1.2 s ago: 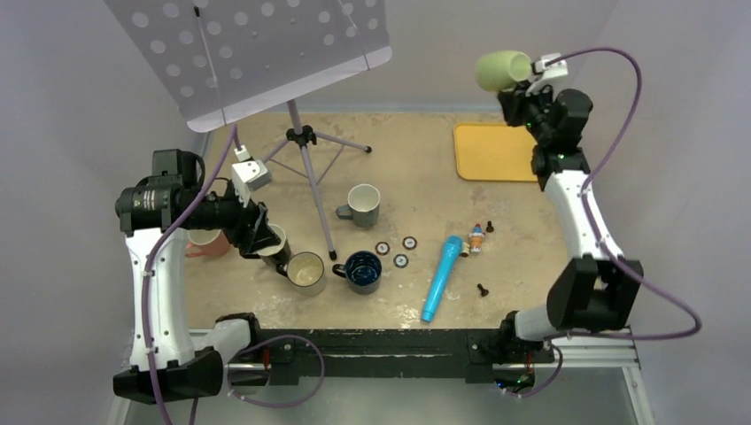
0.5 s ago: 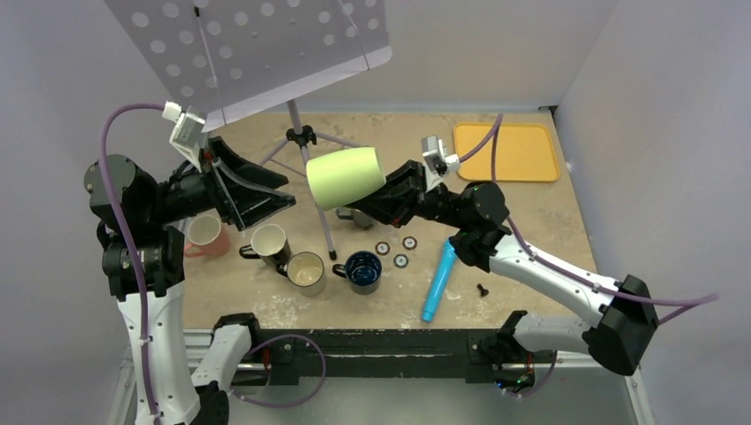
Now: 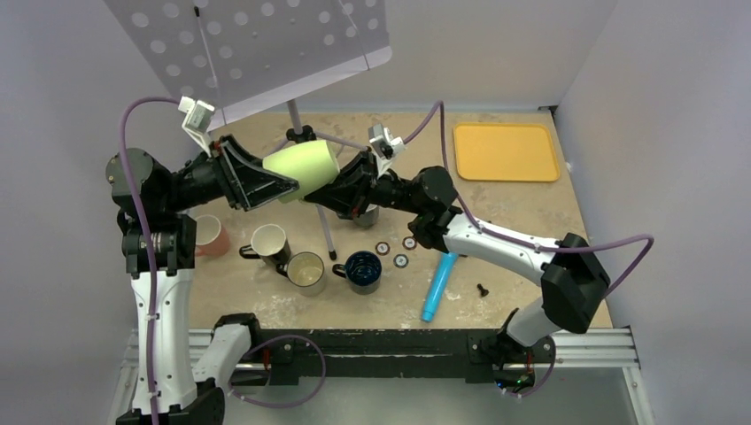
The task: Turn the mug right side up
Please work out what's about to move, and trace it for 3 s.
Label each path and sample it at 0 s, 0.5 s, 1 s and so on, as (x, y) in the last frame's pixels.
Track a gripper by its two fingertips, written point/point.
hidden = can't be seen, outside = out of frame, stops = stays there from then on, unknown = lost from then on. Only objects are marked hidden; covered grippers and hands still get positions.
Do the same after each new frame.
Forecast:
light green mug: (300, 169) (346, 204) (400, 249) hidden hidden (411, 292) (411, 292)
robot's left gripper: (295, 174)/(297, 181) (320, 202)/(321, 204) (394, 259)/(394, 261) (400, 300)/(399, 302) (404, 276)/(393, 311) (295, 180)/(321, 214) (236, 222)/(271, 236)
robot's right gripper: (304, 194)/(304, 191) (366, 183)/(385, 151) (482, 171)/(518, 173) (488, 170)/(525, 173) (485, 170)/(521, 172) (474, 181)/(509, 181) (487, 179)/(520, 187)

